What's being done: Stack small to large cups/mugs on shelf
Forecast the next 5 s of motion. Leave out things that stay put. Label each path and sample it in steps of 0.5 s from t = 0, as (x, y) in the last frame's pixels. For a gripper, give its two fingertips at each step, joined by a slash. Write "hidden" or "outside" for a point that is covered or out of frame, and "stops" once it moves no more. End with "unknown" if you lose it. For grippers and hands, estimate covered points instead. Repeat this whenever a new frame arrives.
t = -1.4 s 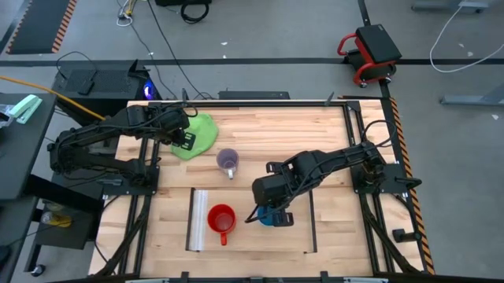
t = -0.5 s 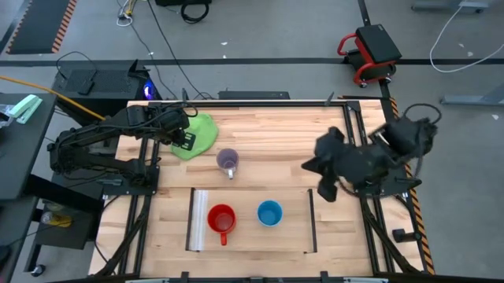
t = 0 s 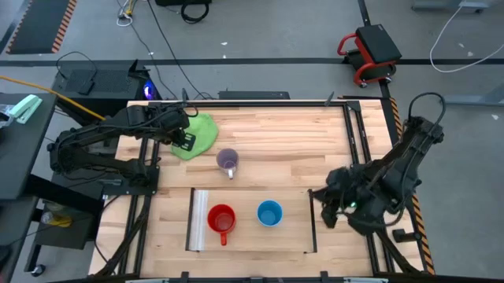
blue cup: (269, 213) (268, 213) (267, 213) (266, 213) (263, 213) (262, 215) (260, 217) (260, 217) (259, 217) (256, 217) (254, 218)
robot's right gripper: (310, 194)/(310, 194) (293, 213)/(293, 213) (286, 208)/(286, 208) (279, 214)/(279, 214) (277, 212)/(277, 212) (273, 210)/(273, 210) (272, 209)/(272, 209) (276, 217)/(276, 217) (271, 219)/(271, 219) (276, 212)/(276, 212) (279, 192)/(279, 191)

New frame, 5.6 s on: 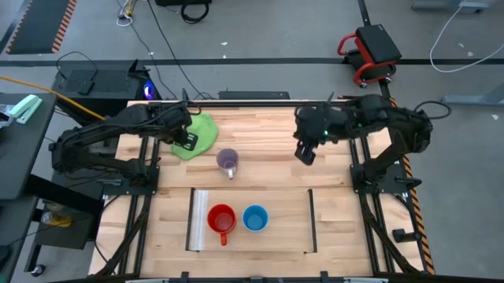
purple mug: (228, 161) (228, 161) (228, 161) (228, 161) (228, 161) (230, 162) (244, 157) (258, 159) (267, 156) (271, 155) (272, 156)
robot's left gripper: (181, 137)/(184, 138) (204, 137)/(208, 139) (215, 143)/(220, 147) (217, 147)/(221, 151) (217, 152)/(221, 156) (223, 154)/(226, 156) (237, 148)/(238, 148) (253, 148)/(254, 149) (261, 146)/(262, 147) (263, 147)/(264, 148) (264, 150)/(265, 151)
robot's right gripper: (293, 136)/(295, 134) (296, 125)/(298, 121) (296, 125)/(298, 121) (291, 141)/(292, 138) (289, 144)/(290, 140) (288, 143)/(290, 140) (288, 143)/(290, 140) (293, 144)/(295, 141) (314, 144)/(316, 142) (310, 147)/(311, 145) (304, 148)/(305, 147)

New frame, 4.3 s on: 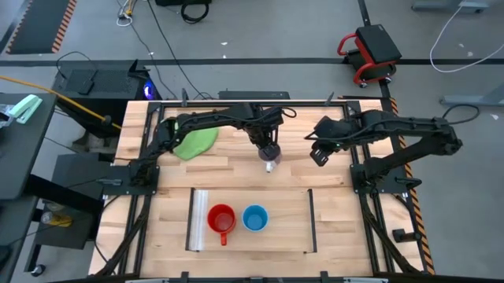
robot's left gripper: (264, 146)/(265, 146) (264, 148)/(264, 149) (265, 150)/(266, 151) (265, 150)/(268, 154) (265, 150)/(268, 153) (264, 139)/(267, 142) (235, 122)/(238, 126) (204, 126)/(207, 129) (188, 139)/(190, 141) (187, 150)/(189, 151) (192, 149)/(193, 150)
robot's right gripper: (316, 146)/(317, 145) (306, 148)/(307, 147) (304, 148)/(305, 147) (304, 148)/(305, 147) (304, 148)/(305, 147) (304, 149)/(304, 147) (300, 132)/(301, 131) (298, 118)/(299, 117) (290, 136)/(292, 134) (280, 146)/(282, 141) (280, 150)/(282, 145)

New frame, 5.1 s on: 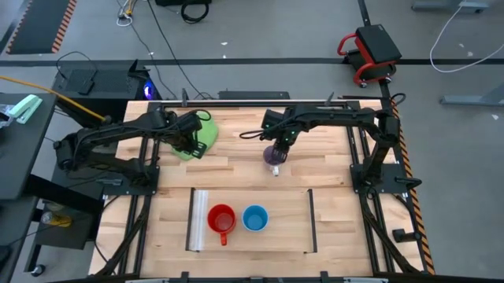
purple mug: (274, 158) (274, 157) (275, 156) (275, 156) (279, 153) (280, 139) (287, 164) (295, 200) (296, 212) (295, 218) (295, 220)
robot's right gripper: (279, 150)/(280, 145) (274, 151)/(276, 147) (276, 147)/(278, 143) (278, 146)/(278, 145) (282, 143)/(282, 143) (285, 124)/(285, 124) (300, 149)/(300, 149) (306, 186)/(306, 186) (302, 201)/(302, 200) (300, 204)/(301, 204) (300, 208)/(300, 207)

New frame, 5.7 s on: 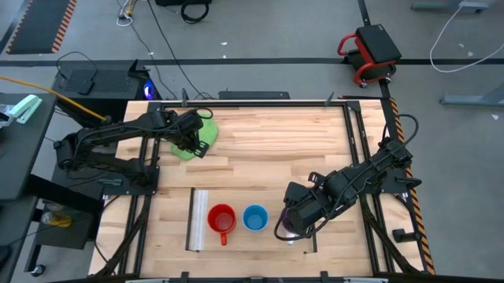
robot's left gripper: (196, 147)/(197, 148) (196, 147)/(197, 148) (196, 147)/(198, 148) (197, 147)/(198, 148) (200, 144)/(202, 146) (200, 144)/(202, 145) (200, 144)/(202, 145) (201, 144)/(202, 145) (201, 144)/(202, 145) (207, 132)/(209, 133) (201, 108)/(202, 109)
robot's right gripper: (299, 210)/(300, 207) (299, 209)/(300, 205) (297, 205)/(298, 201) (312, 195)/(313, 194) (325, 216)/(325, 216) (317, 215)/(317, 215) (308, 213)/(308, 213) (306, 211)/(306, 211) (313, 197)/(313, 197) (329, 158)/(329, 158) (343, 148)/(343, 148)

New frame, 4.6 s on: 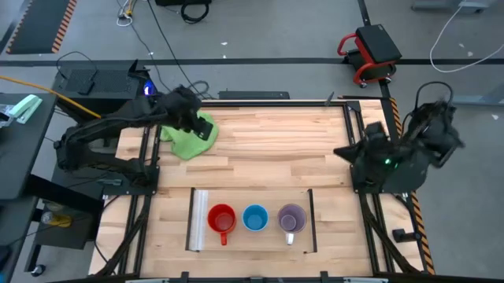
robot's left gripper: (208, 127)/(210, 128) (195, 108)/(197, 109) (161, 105)/(162, 107) (146, 116)/(146, 117) (150, 124)/(150, 125) (135, 127)/(135, 130) (144, 127)/(143, 129) (132, 129)/(132, 131) (136, 130)/(136, 132) (149, 134)/(148, 136) (152, 137)/(151, 139)
robot's right gripper: (333, 153)/(334, 153) (344, 153)/(344, 152) (360, 134)/(360, 133) (368, 155)/(367, 154) (373, 164)/(373, 164) (392, 135)/(392, 135) (376, 137)/(376, 136) (386, 125)/(386, 124) (388, 131)/(388, 130) (389, 135)/(389, 135) (377, 147)/(377, 146)

